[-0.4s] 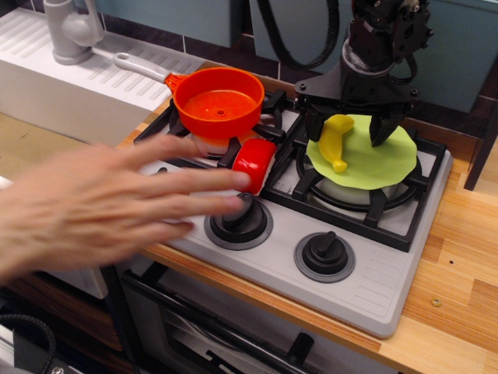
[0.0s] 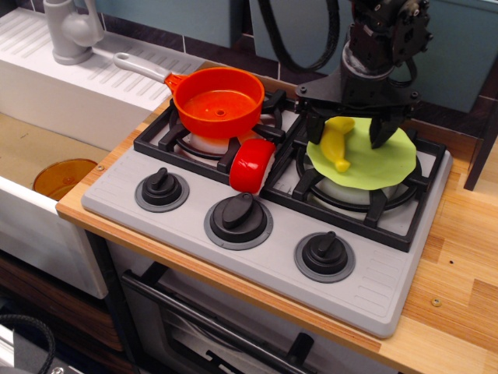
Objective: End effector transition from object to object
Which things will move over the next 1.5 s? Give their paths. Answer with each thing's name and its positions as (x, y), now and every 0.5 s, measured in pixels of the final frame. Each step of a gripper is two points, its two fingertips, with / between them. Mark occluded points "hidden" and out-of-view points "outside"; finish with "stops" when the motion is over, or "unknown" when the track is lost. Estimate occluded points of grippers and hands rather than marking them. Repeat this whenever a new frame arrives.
black robot gripper: (314, 143)/(375, 148) (317, 119)/(382, 130) (272, 105)/(342, 120) (233, 105)/(296, 121)

